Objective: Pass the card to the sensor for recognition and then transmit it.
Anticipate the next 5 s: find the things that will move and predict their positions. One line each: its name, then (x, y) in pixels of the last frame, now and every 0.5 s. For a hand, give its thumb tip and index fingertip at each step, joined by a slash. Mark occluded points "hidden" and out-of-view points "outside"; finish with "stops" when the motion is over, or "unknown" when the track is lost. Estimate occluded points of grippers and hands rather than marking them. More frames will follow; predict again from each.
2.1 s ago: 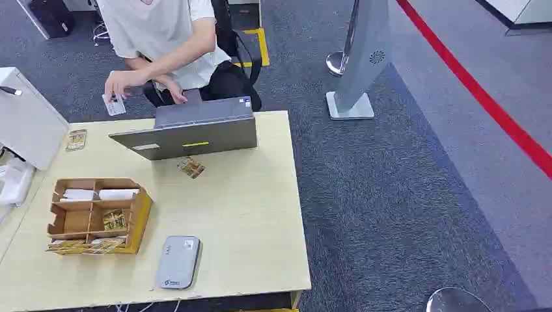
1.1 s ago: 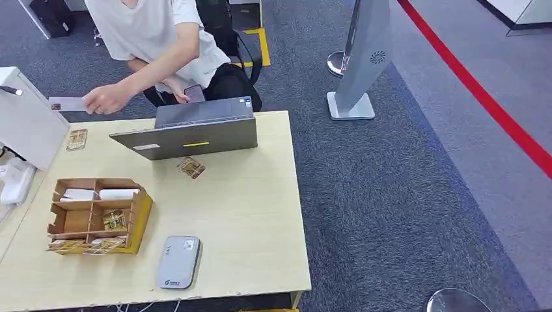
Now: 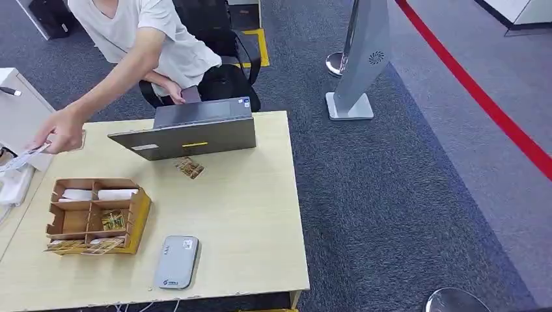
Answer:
white ID card: (34, 151) (24, 158) (6, 171) hidden (1, 168) hidden hidden hidden hidden hidden (143, 193)
human hand on the right: (31, 147)/(44, 152) (21, 154)/(30, 161) (3, 167)/(9, 174) (0, 182)/(1, 190) (0, 170)/(1, 188) (0, 164)/(2, 179) (20, 130)/(22, 138) (145, 89)/(143, 96) (219, 92)/(227, 96) (218, 92)/(225, 97) (217, 84)/(216, 92)
human hand on the left: (185, 101)/(179, 105) (183, 101)/(177, 105) (181, 102)/(175, 106) (179, 103)/(173, 107) (179, 103)/(172, 107) (179, 103)/(173, 107) (182, 101)/(176, 105) (182, 100)/(176, 105) (184, 97)/(177, 104) (190, 90)/(185, 99) (195, 83)/(195, 93)
robot hand: outside outside outside outside outside outside outside outside (23, 173)/(19, 167) (75, 182)/(71, 176) (140, 194)/(136, 187)

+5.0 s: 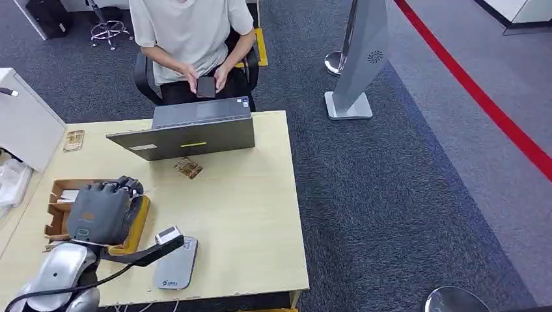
white ID card: (143, 193) (149, 221) (158, 243) (172, 261) (141, 234) (88, 202) (36, 169) (35, 151) (67, 143) (100, 134) (105, 134)
human hand on the right: (217, 84)/(216, 92) (213, 84)/(213, 92) (208, 85)/(207, 91) (205, 85)/(204, 91) (202, 86)/(201, 92) (200, 88)/(200, 94) (199, 90)/(199, 95) (199, 90)/(199, 95) (200, 89)/(200, 94) stops
human hand on the left: (195, 83)/(195, 93) (187, 89)/(184, 100) (175, 98)/(161, 107) (173, 103)/(162, 109) (167, 105)/(157, 113) (110, 124)/(92, 118) (52, 143)/(26, 122) (46, 147)/(20, 127) (74, 139)/(54, 133) (102, 132)/(87, 139) (106, 131)/(97, 145)
robot hand: (140, 194)/(136, 187) (148, 221)/(145, 213) (157, 244)/(154, 237) (169, 263)/(167, 255) (141, 236)/(138, 228) (87, 202)/(84, 192) (33, 169)/(29, 156) (18, 157)/(11, 132) (28, 159)/(17, 117) (39, 162)/(23, 102) (82, 207)/(76, 147)

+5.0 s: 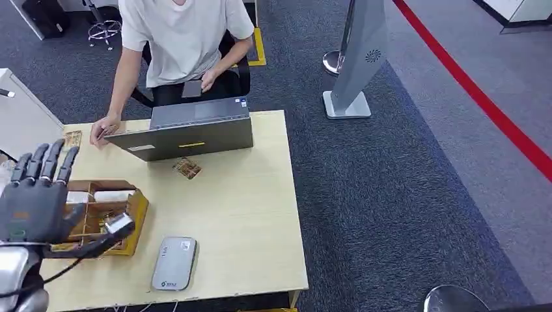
robot hand: (82, 207)/(76, 147) (102, 257)/(95, 197) (103, 283)/(94, 225) (85, 289)/(72, 234) (69, 294)/(51, 240) (73, 295)/(56, 242) stops

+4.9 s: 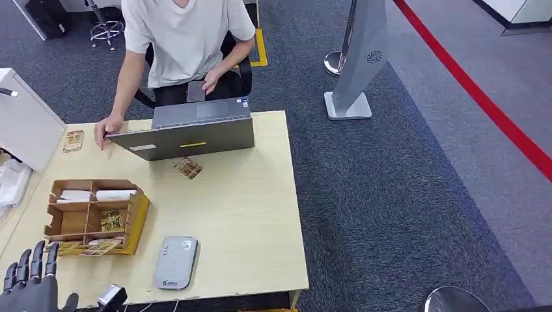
human hand on the left: (109, 131)/(102, 149) (109, 131)/(102, 149) (109, 131)/(103, 149) (109, 131)/(103, 149) (109, 131)/(102, 149) (109, 131)/(101, 148) (109, 136)/(95, 147) (110, 141)/(95, 150) (105, 139)/(94, 148) (110, 142)/(96, 153) (110, 144)/(96, 154)
robot hand: (74, 295)/(56, 243) (75, 295)/(56, 243) (76, 296)/(57, 244) (76, 296)/(57, 244) (76, 296)/(57, 244) (76, 296)/(57, 244) (76, 295)/(57, 243) (75, 285)/(56, 234) (80, 252)/(57, 205) (81, 254)/(59, 206) (108, 241)/(92, 194)

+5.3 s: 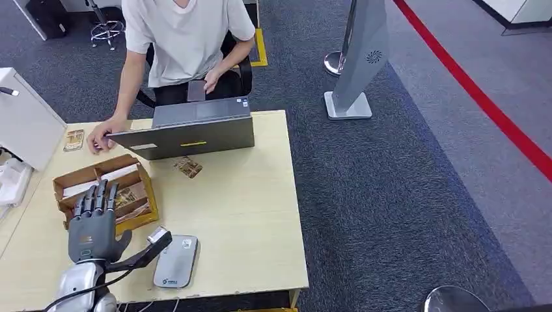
gold printed card: hidden hidden hidden hidden hidden (91, 230) (91, 229) (92, 228) (92, 228) (95, 219) (100, 203)
robot hand: (129, 232)/(116, 184) (144, 227)/(134, 180) (141, 226)/(130, 179) (126, 228)/(114, 182) (112, 231)/(97, 184) (97, 234)/(81, 186) (86, 232)/(79, 213) (84, 231)/(79, 223) (83, 232)/(79, 224) (86, 220)/(82, 212) (92, 200)/(88, 191)

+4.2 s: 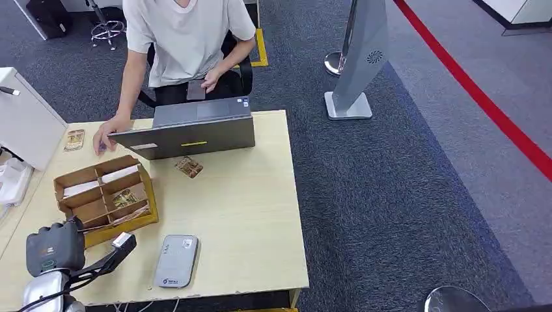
gold printed card: (92, 228) (97, 212) (102, 196) (101, 183) (82, 166) (36, 139) (28, 135) (28, 135) (13, 141) (12, 145) hidden
human hand on the left: (112, 146)/(97, 154) (112, 146)/(98, 155) (112, 146)/(99, 155) (111, 145)/(95, 154) (98, 140)/(69, 145) (57, 151)/(27, 133) (50, 156)/(14, 128) (50, 153)/(13, 128) (41, 153)/(0, 134) (43, 153)/(0, 140) (33, 156)/(0, 146)
robot hand: (83, 232)/(78, 224) (89, 212)/(85, 203) (94, 192)/(91, 182) (96, 178)/(92, 167) (77, 162)/(73, 151) (26, 137)/(23, 124) (15, 132)/(10, 119) (14, 131)/(10, 118) outside outside outside

